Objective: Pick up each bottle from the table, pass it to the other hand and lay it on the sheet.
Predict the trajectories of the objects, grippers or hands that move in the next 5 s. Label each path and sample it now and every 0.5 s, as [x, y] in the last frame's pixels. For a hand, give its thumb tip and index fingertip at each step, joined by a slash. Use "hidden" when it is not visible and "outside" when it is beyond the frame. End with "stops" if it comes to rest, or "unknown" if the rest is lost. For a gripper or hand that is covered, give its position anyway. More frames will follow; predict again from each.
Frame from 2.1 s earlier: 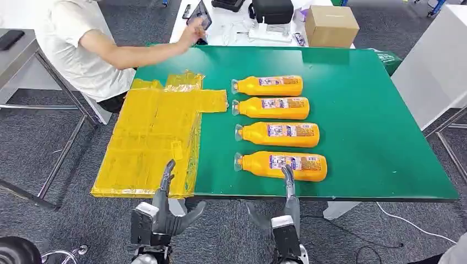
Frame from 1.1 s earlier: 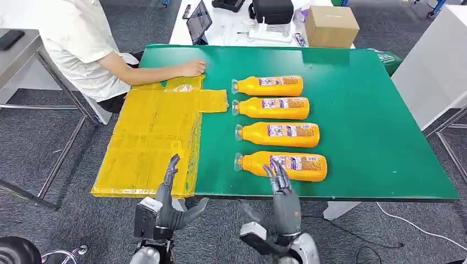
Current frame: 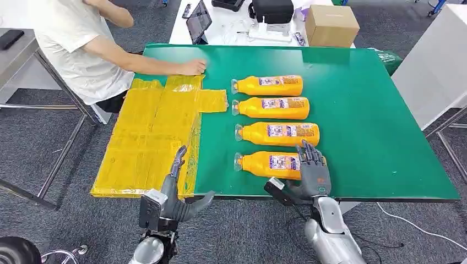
orange detergent bottle: [283, 166] [281, 163] [279, 161] [265, 162] [233, 166] [201, 171] [193, 172] [190, 171] [185, 172] [170, 148] [172, 143]
left robot hand: [213, 193]/[185, 147] [214, 193]/[186, 147] [215, 193]/[187, 147] [216, 192]/[189, 149] [215, 190]/[191, 155] [215, 187]/[193, 160] [213, 181]/[193, 150] [209, 177]/[185, 158] [202, 176]/[175, 158] [184, 162]/[155, 142] [180, 155]/[172, 127]
right robot hand: [283, 182]/[298, 146] [285, 180]/[296, 147] [286, 178]/[294, 148] [277, 180]/[281, 150] [250, 186]/[250, 156] [223, 193]/[220, 162] [217, 198]/[212, 166] [207, 210]/[211, 160] [201, 218]/[213, 169] [260, 192]/[285, 144] [266, 185]/[293, 138]
person's left hand: [87, 2]/[83, 1] [102, 38]/[98, 41] [117, 73]/[113, 80] [126, 94]/[123, 104] stops

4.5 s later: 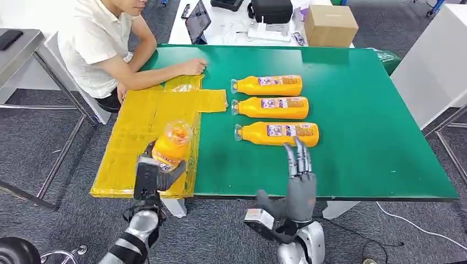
orange detergent bottle: [170, 148] [172, 143] [169, 145] [168, 147] [167, 150] [167, 152] [166, 153] [165, 151] [164, 150] [171, 74] [177, 77]
orange detergent bottle: [279, 134] [279, 134] [279, 134] [279, 134] [280, 134] [280, 135] [280, 137] [279, 150] [278, 162] [278, 160] [278, 157]
left robot hand: [184, 162]/[155, 142] [180, 155]/[172, 127] [175, 158]/[170, 129] [172, 164]/[172, 131] [178, 167]/[177, 128] [193, 159]/[181, 119] [206, 155]/[183, 114] [208, 162]/[179, 124] [210, 170]/[174, 134] [223, 174]/[193, 133] [233, 180]/[204, 138]
right robot hand: [260, 192]/[285, 144] [266, 185]/[293, 138] [260, 184]/[284, 141] [253, 185]/[274, 143] [247, 189]/[267, 147] [244, 194]/[263, 150] [246, 197]/[263, 152] [267, 190]/[281, 149] [287, 182]/[298, 146] [286, 177]/[298, 139] [285, 173]/[295, 136]
person's right hand: [203, 63]/[206, 68] [204, 63]/[207, 68] [202, 64]/[205, 69] [203, 65]/[205, 69] [212, 76]/[215, 81] [230, 104]/[233, 112] [241, 128]/[244, 137] [221, 132]/[223, 141] [201, 136]/[203, 145] [200, 69]/[202, 79] [204, 69]/[206, 79]
person's left hand: [126, 93]/[123, 103] [127, 93]/[123, 103] [126, 94]/[122, 104] [126, 94]/[123, 104] [128, 94]/[124, 104] [127, 93]/[123, 103] [127, 91]/[122, 101] [126, 87]/[120, 95] [125, 82]/[118, 90] [131, 80]/[128, 88] outside
second person's hand: outside [444, 94]/[434, 109] [450, 89]/[440, 103] [453, 86]/[444, 100] outside outside outside outside outside outside outside

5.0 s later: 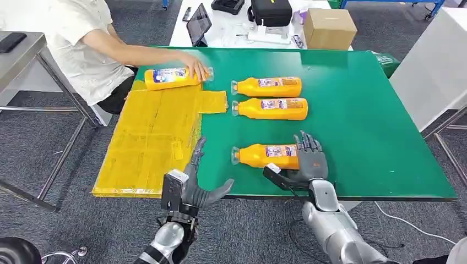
orange detergent bottle: [278, 157] [274, 150] [273, 149] [244, 160] [218, 168] [200, 172] [193, 172] [187, 173] [171, 159] [162, 151] [164, 152]
left robot hand: [233, 180]/[204, 138] [236, 181]/[210, 140] [225, 183]/[198, 150] [225, 192]/[200, 159] [226, 193]/[202, 164] [224, 190]/[199, 165] [218, 184]/[193, 162] [212, 178]/[186, 159] [185, 171]/[171, 144] [169, 167]/[164, 134] [170, 169]/[168, 133]
right robot hand: [285, 173]/[295, 136] [284, 165]/[289, 138] [286, 169]/[289, 143] [261, 182]/[262, 153] [240, 190]/[236, 159] [226, 196]/[220, 163] [218, 202]/[215, 164] [211, 208]/[211, 166] [220, 221]/[220, 176] [226, 229]/[226, 183] [226, 228]/[226, 183]
person's right hand: [204, 69]/[206, 79] [198, 60]/[202, 67] [201, 60]/[205, 65] stops

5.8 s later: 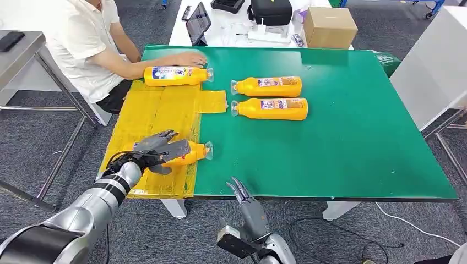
orange detergent bottle: [166, 154] [166, 154] [166, 154] [166, 154] [166, 154] [166, 149] [169, 127] [171, 105] [172, 96] stops
orange detergent bottle: [272, 108] [272, 108] [273, 111] [279, 127] [281, 141] [283, 152] [283, 151] [283, 151] [282, 145] [272, 140] [241, 150]
left robot hand: [170, 171]/[175, 131] [184, 170]/[181, 129] [207, 174]/[188, 129] [219, 179]/[192, 135] [231, 191]/[206, 145] [242, 201]/[218, 153] [247, 200]/[224, 152] [251, 198]/[229, 150] [252, 196]/[230, 148] [241, 191]/[221, 153] [225, 184]/[204, 160]
right robot hand: [227, 228]/[227, 182] [229, 229]/[231, 185] [242, 228]/[248, 185] [272, 206]/[280, 168] [290, 190]/[296, 154] [303, 176]/[308, 142] [301, 172]/[305, 140] [299, 167]/[302, 137] [298, 162]/[302, 136] [283, 164]/[293, 141] [248, 180]/[261, 155]
person's right hand: [202, 58]/[207, 63] [205, 58]/[210, 64] [228, 92]/[232, 101] [244, 121]/[246, 131] [236, 127]/[238, 138] [222, 124]/[226, 136] [189, 87]/[193, 96] [156, 50]/[160, 57] [147, 39]/[151, 43] [151, 41]/[154, 44] [152, 39]/[155, 42]

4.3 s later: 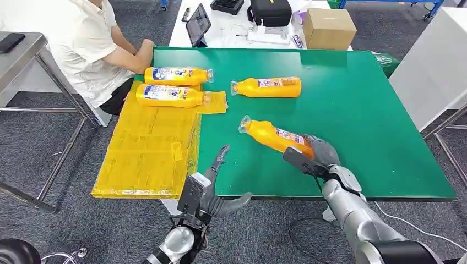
orange detergent bottle: [281, 139] [260, 141] [214, 162] [205, 165] [200, 164] [195, 167] [173, 148] [175, 150] [175, 152] [173, 154] [172, 155]
orange detergent bottle: [269, 85] [269, 85] [269, 85] [269, 85] [269, 85] [269, 85] [269, 85] [269, 85] [271, 89] [275, 95] [276, 117]
left robot hand: [251, 194]/[228, 147] [226, 187]/[209, 163] [223, 179]/[197, 157] [220, 175]/[192, 156] [217, 171]/[190, 152] [209, 169]/[182, 151] [186, 161]/[163, 132] [183, 165]/[177, 134] [186, 166]/[185, 132] [192, 166]/[188, 128] [193, 163]/[179, 124]
right robot hand: [298, 158]/[303, 136] [262, 173]/[278, 150] [226, 192]/[236, 163] [216, 198]/[225, 165] [209, 204]/[220, 159] [207, 204]/[217, 162] [242, 212]/[262, 149] [245, 201]/[259, 143] [245, 197]/[256, 143] [243, 197]/[254, 146] [247, 197]/[259, 151]
person's right hand: [151, 42]/[154, 46] [152, 39]/[155, 42] [152, 39]/[155, 42] [152, 39]/[155, 42] [152, 39]/[155, 42] [152, 39]/[155, 42] [151, 39]/[154, 42] [146, 14]/[149, 19] [173, 29]/[176, 36] [221, 71]/[223, 80] [248, 109]/[248, 120]

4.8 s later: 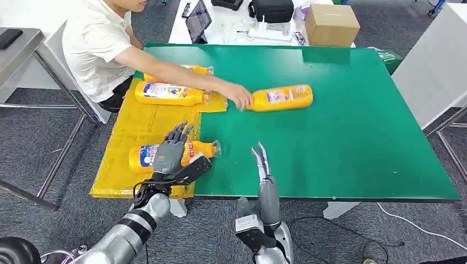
orange detergent bottle: [172, 155] [172, 155] [169, 143] [169, 120] [170, 111] stops
orange detergent bottle: [277, 98] [274, 144] [273, 162] [273, 160] [274, 153] [274, 150] [267, 152] [278, 139] [277, 134] [232, 152] [207, 157]
left robot hand: [196, 166]/[190, 125] [190, 158]/[163, 121] [186, 154]/[149, 119] [189, 155]/[151, 119] [197, 155]/[160, 117] [201, 155]/[165, 116] [198, 154]/[159, 115] [198, 168]/[164, 139] [212, 181]/[185, 147] [222, 179]/[193, 149] [222, 167]/[196, 135]
right robot hand: [242, 198]/[252, 148] [256, 197]/[269, 154] [284, 189]/[293, 151] [296, 179]/[302, 143] [294, 169]/[304, 137] [296, 166]/[305, 138] [294, 171]/[299, 143] [303, 166]/[309, 140] [300, 162]/[308, 136] [265, 172]/[266, 142] [244, 181]/[241, 148]
person's right hand: [250, 96]/[252, 106] [243, 128]/[243, 141] [215, 136]/[216, 148] [184, 70]/[188, 77] [150, 31]/[155, 36] [158, 40]/[163, 43] stops

